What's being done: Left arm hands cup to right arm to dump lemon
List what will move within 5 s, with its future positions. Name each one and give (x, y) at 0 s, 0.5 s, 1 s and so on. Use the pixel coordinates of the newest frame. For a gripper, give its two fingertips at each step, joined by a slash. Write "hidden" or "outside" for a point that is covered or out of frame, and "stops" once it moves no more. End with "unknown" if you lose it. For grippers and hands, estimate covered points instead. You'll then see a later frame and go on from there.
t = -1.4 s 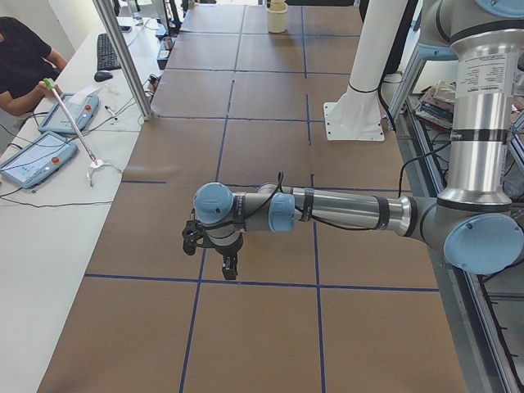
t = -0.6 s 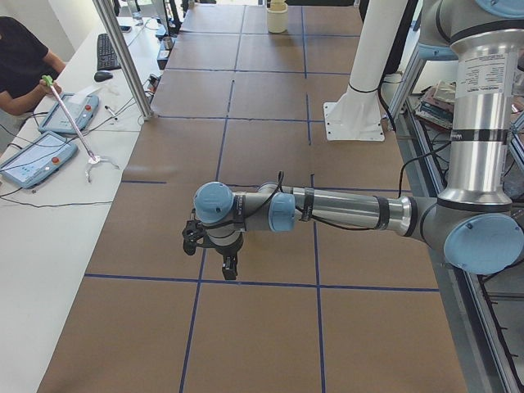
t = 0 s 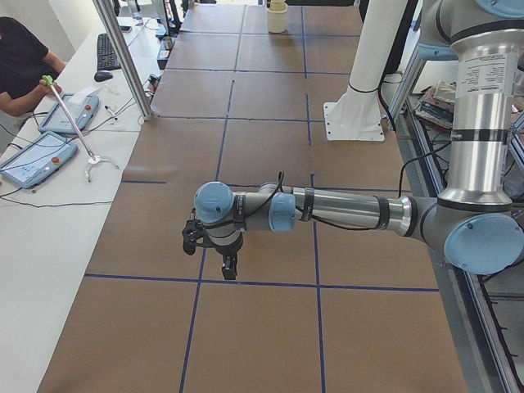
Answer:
white mug: hidden hidden hidden hidden hidden (242, 218) (239, 212) (237, 205) (236, 180) (236, 139) (235, 112)
robot's left gripper: (234, 274)/(236, 245) (235, 274)/(237, 245) (232, 272)/(238, 244) (238, 256)/(241, 230) (241, 238)/(242, 214) (242, 232)/(243, 210) (247, 226)/(247, 216) (244, 217)/(244, 216) (232, 177)/(231, 176) (240, 131)/(239, 131) (247, 112)/(246, 111)
robot's right gripper: (271, 10)/(271, 3) (271, 10)/(270, 3) (271, 10)/(270, 3) (270, 12)/(269, 6) (269, 15)/(266, 9) (269, 16)/(266, 10) (270, 19)/(266, 13) (263, 24)/(259, 18) (250, 34)/(245, 29) (245, 49)/(239, 42) (249, 62)/(242, 54)

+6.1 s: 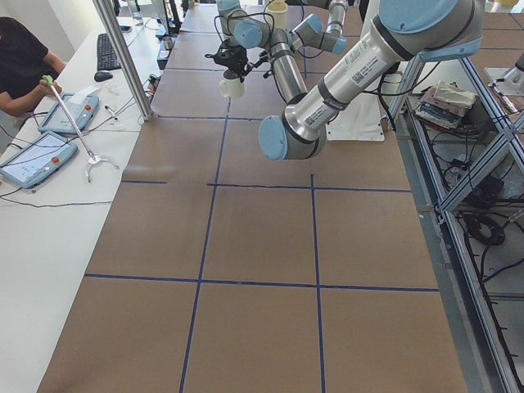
white mug: (233, 85) (242, 78) (249, 74) (253, 73) (256, 72) (259, 71) (261, 71) (262, 64) hidden hidden hidden
robot's left gripper: (242, 82)/(242, 82) (250, 72)/(250, 72) (257, 72)/(256, 72) (261, 72)/(261, 72) (266, 71)/(265, 71) (269, 70)/(268, 69) (272, 70)/(267, 67) (278, 72)/(263, 62) stops
robot's right gripper: (264, 79)/(256, 69) (264, 81)/(256, 70) (265, 81)/(256, 70) (266, 82)/(256, 70) (266, 81)/(256, 70) (266, 82)/(257, 72) (266, 83)/(258, 72) (264, 79)/(257, 68) (265, 58)/(261, 49) (270, 40)/(266, 34) (273, 30)/(271, 28)

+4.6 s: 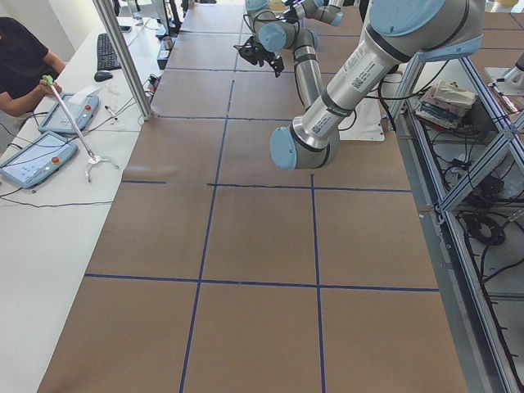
robot's left gripper: (277, 77)/(263, 67) (277, 76)/(263, 66) (278, 75)/(263, 66) (277, 77)/(263, 67) (277, 77)/(263, 67) (277, 76)/(263, 66) (276, 77)/(261, 67) (270, 78)/(256, 67) (267, 76)/(253, 64) (267, 76)/(252, 64) (267, 81)/(252, 70)
robot's right gripper: (270, 37)/(267, 32) (274, 29)/(271, 27) (277, 17)/(275, 20) (279, 8)/(279, 15) (277, 1)/(278, 14) outside/(277, 11) outside/(278, 6) outside outside outside outside/(273, 8)

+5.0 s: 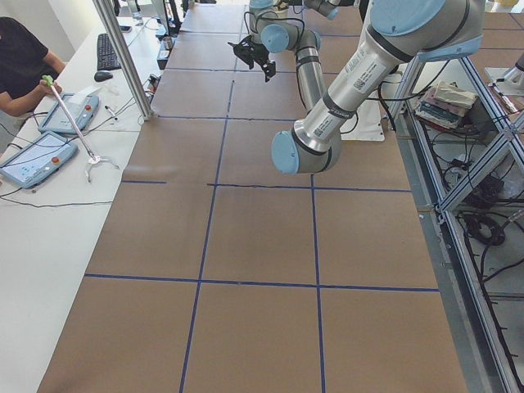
robot's right gripper: outside/(273, 8) outside/(266, 14) (256, 16)/(258, 29) (246, 43)/(247, 50) (241, 62)/(240, 62) (241, 80)/(239, 74) (248, 90)/(245, 81) (254, 94)/(250, 84) stops

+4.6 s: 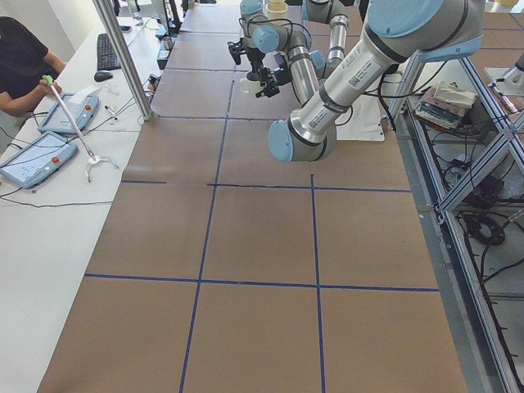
white mug: (251, 84) (251, 83) (251, 82) (252, 81) (253, 79) (254, 77) (255, 80) (249, 106) (249, 148) (247, 185) (244, 207)
robot's left gripper: (263, 86)/(255, 74) (263, 87)/(256, 75) (263, 87)/(257, 76) (263, 87)/(259, 82) (262, 85)/(261, 84) (263, 81)/(263, 80) (262, 79)/(262, 79) (255, 108)/(254, 107) (249, 158)/(249, 157) (251, 191)/(251, 190) (248, 214)/(248, 213)
robot's right gripper: (256, 97)/(251, 86) (256, 97)/(251, 86) (255, 95)/(251, 83) (255, 94)/(251, 82) (256, 95)/(252, 83) (260, 99)/(255, 85) (262, 101)/(257, 87) (245, 94)/(240, 81) (224, 77)/(220, 65) (221, 44)/(218, 35) (241, 32)/(237, 23)

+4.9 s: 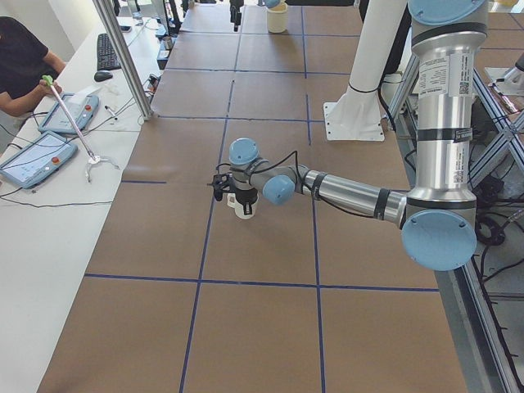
white mug: (243, 205) (245, 213) (246, 221) (247, 226) hidden hidden hidden hidden hidden hidden hidden
robot's left gripper: (248, 211)/(248, 209) (250, 223)/(250, 222) (253, 231)/(253, 228) (255, 239)/(250, 218) (245, 241)/(243, 215) (243, 260)/(246, 231) (244, 266)/(248, 237) (248, 263)/(251, 234) (252, 264)/(253, 235) (252, 266)/(254, 237) (259, 272)/(259, 243)
robot's right gripper: (238, 33)/(234, 25) (244, 31)/(242, 22) (245, 31)/(242, 22) (246, 31)/(243, 23) (250, 27)/(248, 20) (270, 17)/(269, 12) (279, 13)/(277, 7) (280, 8)/(278, 2) stops

